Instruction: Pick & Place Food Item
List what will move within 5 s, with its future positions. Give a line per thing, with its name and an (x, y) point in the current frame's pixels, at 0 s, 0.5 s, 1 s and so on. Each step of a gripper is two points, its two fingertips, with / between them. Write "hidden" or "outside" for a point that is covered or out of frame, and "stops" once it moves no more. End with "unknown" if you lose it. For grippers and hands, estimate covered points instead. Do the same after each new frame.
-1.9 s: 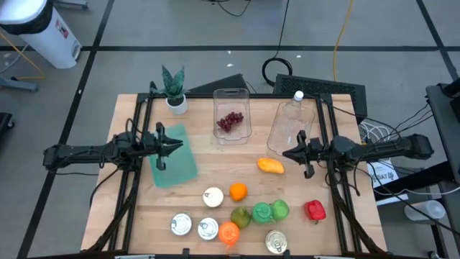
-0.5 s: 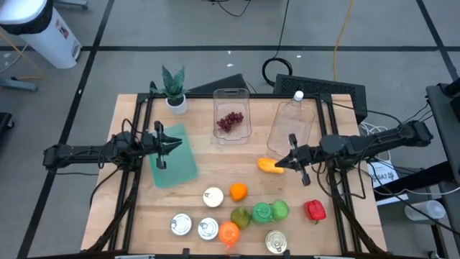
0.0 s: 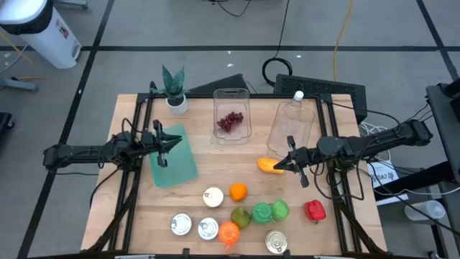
tuna can with blue label: (213, 197) (213, 197) (213, 197) (213, 197) (213, 197) (213, 194) (215, 178) (213, 171) stops
robot's left gripper: (182, 137)/(182, 139) (182, 138)/(183, 140) (184, 138)/(184, 141) (199, 165)/(199, 168) (211, 189)/(211, 191) (213, 187)/(212, 189) (212, 170)/(212, 172) (211, 165)/(211, 167) (204, 157)/(205, 159) (196, 159)/(197, 161) (196, 162)/(196, 164)
robot's right gripper: (274, 167)/(274, 167) (274, 168)/(274, 168) (274, 164)/(274, 164) (267, 159)/(267, 159) (264, 152)/(264, 152) (264, 153)/(264, 153) (263, 154)/(263, 153) (258, 155)/(258, 155) (247, 153)/(247, 153) (228, 159)/(228, 159) (215, 163)/(215, 162)

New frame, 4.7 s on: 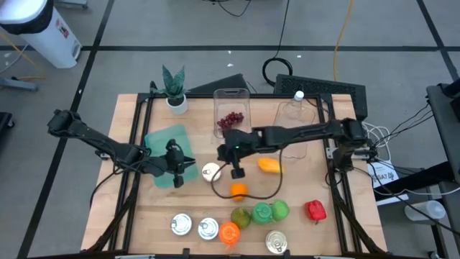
tuna can with blue label: (211, 172) (211, 172) (211, 172) (211, 172) (212, 171) (213, 168) (216, 169) (219, 172) stops
robot's left gripper: (196, 160)/(196, 163) (195, 166)/(196, 169) (194, 173)/(194, 175) (193, 175)/(193, 178) (193, 174)/(193, 177) (194, 174)/(194, 176) (197, 170)/(197, 172) (204, 165)/(205, 177) (206, 168)/(205, 188) stops
robot's right gripper: (217, 159)/(217, 158) (215, 165)/(214, 163) (220, 170)/(217, 166) (222, 176)/(218, 173) (220, 177)/(218, 174) (219, 173)/(219, 173) (221, 173)/(221, 173) (219, 171)/(219, 171) (219, 171)/(219, 171) (223, 182)/(220, 177) (222, 187)/(219, 181)

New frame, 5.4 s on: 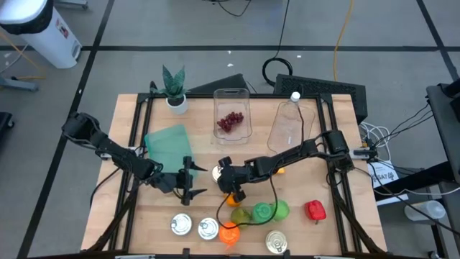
robot's left gripper: (208, 172)/(207, 191) (208, 171)/(207, 190) (209, 172)/(207, 190) (211, 166)/(208, 184) (212, 166)/(211, 184) (215, 161)/(214, 178) (219, 161)/(218, 175) (221, 165)/(220, 176) (221, 169)/(220, 177) (218, 177)/(217, 180) (217, 179)/(216, 181)
robot's right gripper: (223, 184)/(220, 177) (222, 179)/(222, 179) (222, 174)/(222, 174) (219, 174)/(219, 174) (218, 171)/(218, 171) (216, 168)/(216, 168) (215, 167)/(215, 167) (223, 161)/(223, 161) (235, 161)/(235, 161) (233, 166)/(233, 166) (223, 162)/(223, 162)

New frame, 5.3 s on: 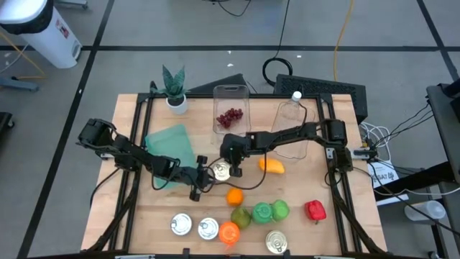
tuna can with blue label: (221, 171) (221, 191) (199, 213) (199, 213) (199, 213) (199, 213) (199, 213) (199, 213) (196, 208) (184, 185) (174, 156)
orange fruit: (234, 196) (238, 200) (258, 195) (272, 185) (277, 178) stops
robot's left gripper: (217, 178)/(217, 180) (218, 172)/(218, 174) (217, 169)/(217, 171) (202, 183)/(201, 186) (196, 210)/(192, 227) (197, 207)/(194, 227) (197, 201)/(197, 223) (198, 200)/(199, 219) (197, 204)/(198, 213) (175, 174)/(178, 184) (164, 144)/(169, 152)
robot's right gripper: (223, 165)/(223, 165) (218, 179)/(218, 179) (219, 170)/(219, 170) (220, 166)/(220, 166) stops

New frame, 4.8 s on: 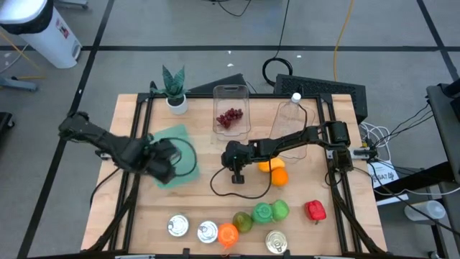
robot's left gripper: (162, 152)/(167, 160) (162, 143)/(167, 150) (162, 148)/(166, 155) (166, 153)/(172, 163) (167, 156)/(171, 167) (169, 153)/(176, 169) (169, 149)/(173, 162) (193, 153)/(193, 157) (194, 160)/(194, 162) (186, 159)/(186, 162) (187, 161)/(187, 164)
robot's right gripper: (223, 167)/(223, 167) (223, 167)/(223, 167) (223, 167)/(223, 167) (223, 167)/(223, 167) (223, 167)/(223, 167) (223, 167)/(223, 167) (223, 165)/(223, 165) (225, 149)/(225, 149) (254, 159)/(254, 159) (267, 167)/(267, 167) (265, 166)/(265, 166)

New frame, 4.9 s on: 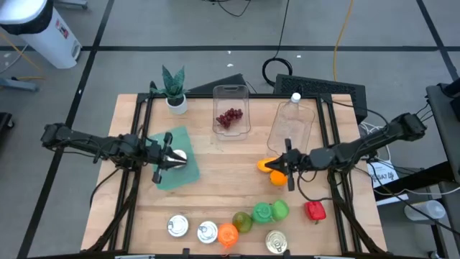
robot's left gripper: (187, 160)/(186, 163) (190, 156)/(189, 158) (190, 156)/(189, 159) (190, 148)/(190, 151) (190, 146)/(190, 149) stops
robot's right gripper: (265, 165)/(265, 165) (263, 159)/(263, 159) (263, 154)/(263, 154) (263, 158)/(263, 158) (262, 157)/(262, 157) (264, 175)/(262, 160) (275, 198)/(266, 181) (275, 214)/(266, 195) (275, 216)/(266, 197) (270, 220)/(262, 200) (265, 221)/(258, 201)

